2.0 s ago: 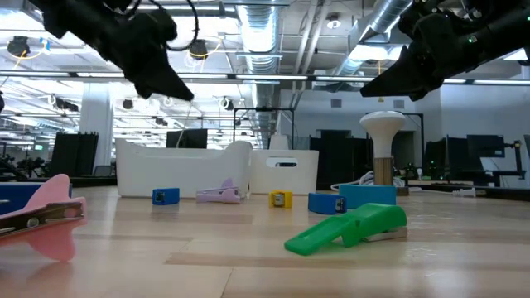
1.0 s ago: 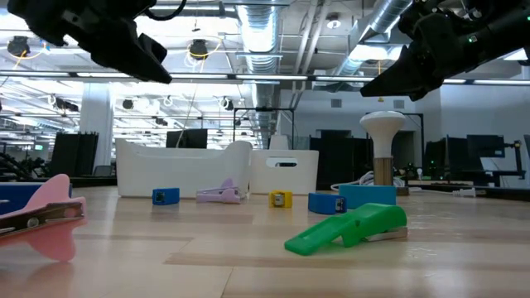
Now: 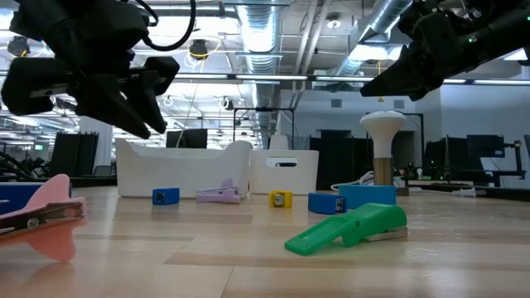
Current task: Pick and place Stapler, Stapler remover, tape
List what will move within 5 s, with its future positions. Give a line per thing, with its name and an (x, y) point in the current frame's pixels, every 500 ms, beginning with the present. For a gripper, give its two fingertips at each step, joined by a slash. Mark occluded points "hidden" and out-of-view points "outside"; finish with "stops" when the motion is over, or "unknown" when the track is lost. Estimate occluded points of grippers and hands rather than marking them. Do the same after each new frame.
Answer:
small blue tape measure: (166, 196) (166, 196) (166, 196) (166, 196) (168, 196) (169, 195) (174, 195) (177, 196) (177, 196) (177, 196) (182, 196)
robot's left gripper: (162, 131)/(148, 136) (148, 174)/(131, 180) (161, 167)/(151, 172) (161, 169)/(150, 174) (165, 184)/(152, 191) (164, 196)/(151, 202) (166, 178)/(165, 179) (174, 164)/(172, 165) (182, 157)/(164, 167) (197, 145)/(180, 152) (197, 185)/(177, 191)

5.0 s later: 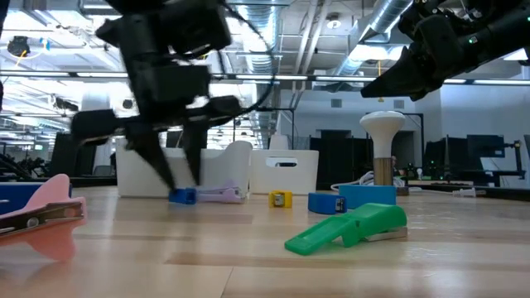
small blue tape measure: (182, 196) (187, 196) (193, 196) (194, 196) (195, 196) (224, 139) (258, 89) (277, 113) (278, 137) (276, 155) hidden
robot's left gripper: (197, 185)/(177, 191) (202, 176)/(184, 180) (208, 176)/(185, 180) (200, 198)/(179, 203) (194, 201)/(186, 203) (225, 127)/(221, 129) (263, 75)/(263, 77) (280, 119)/(280, 121) (273, 143)/(273, 144) stops

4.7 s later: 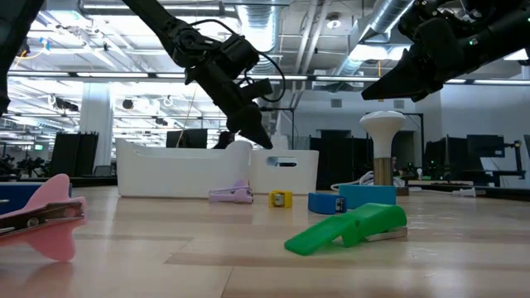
light blue tape roll: (368, 197) (368, 197) (368, 197) (368, 197) (368, 197) (368, 197) (368, 197) (369, 197) (370, 196) (367, 153) hidden
robot's left gripper: (269, 144)/(270, 147) (270, 145)/(271, 146) (230, 104)/(230, 104) (173, 60)/(173, 60) (157, 72)/(157, 72) (155, 85)/(155, 85) stops
robot's right gripper: (362, 95)/(362, 95) (362, 94)/(362, 94) (362, 95)/(362, 95) (370, 100)/(370, 100) (354, 141)/(360, 142) (367, 171)/(384, 172) (366, 174)/(379, 174) (375, 195)/(386, 194) (377, 193)/(378, 193) (359, 168)/(359, 168) (407, 85)/(408, 84)

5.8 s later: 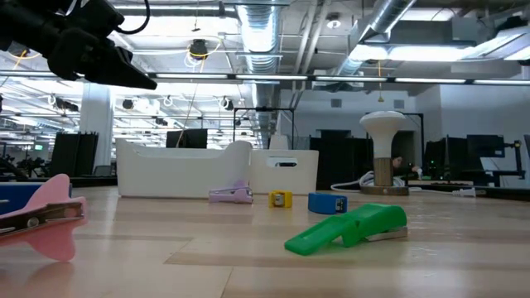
robot's right gripper: outside outside outside outside (413, 93)/(420, 100) (302, 67)/(306, 77) (275, 97)/(278, 102) (246, 157)/(250, 158) (237, 168)/(242, 168) (234, 179)/(239, 179) (239, 183)/(241, 182)

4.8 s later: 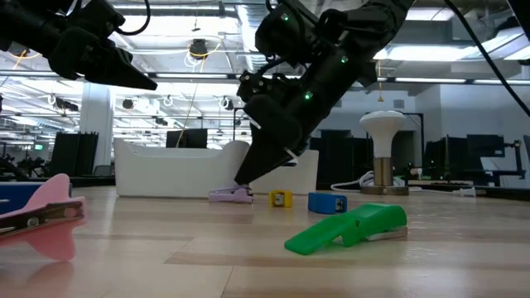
small blue tape measure: (327, 204) (327, 204) (327, 204) (327, 204) (327, 204) (327, 204) (327, 204) (327, 204) (327, 204) (327, 204) (314, 204)
robot's right gripper: (236, 182)/(241, 181) (240, 182)/(240, 182) (223, 143)/(223, 143) (225, 103)/(225, 103) (240, 134)/(240, 134) (234, 146)/(234, 146) (227, 138)/(227, 138) (228, 115)/(230, 116) (287, 102)/(290, 104) (317, 106)/(328, 109) (334, 159)/(360, 159)

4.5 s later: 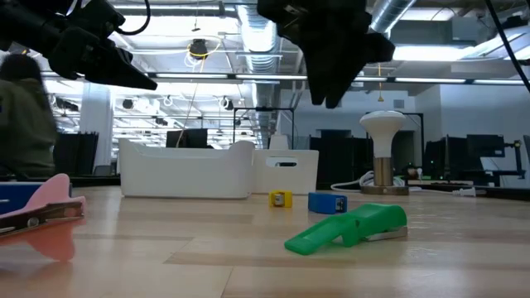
small blue tape measure: (327, 204) (314, 204) (301, 204) (305, 204) (311, 204) (312, 204) (315, 203) (314, 164) (297, 130) hidden hidden
robot's right gripper: (317, 106)/(328, 109) (334, 159)/(360, 159) (302, 198)/(328, 198) (311, 196)/(332, 196) (302, 169)/(321, 175) (296, 216)/(322, 215) (308, 217)/(317, 215) (319, 177)/(324, 175) (294, 128)/(298, 127) (281, 133)/(284, 133) (287, 147)/(290, 147)

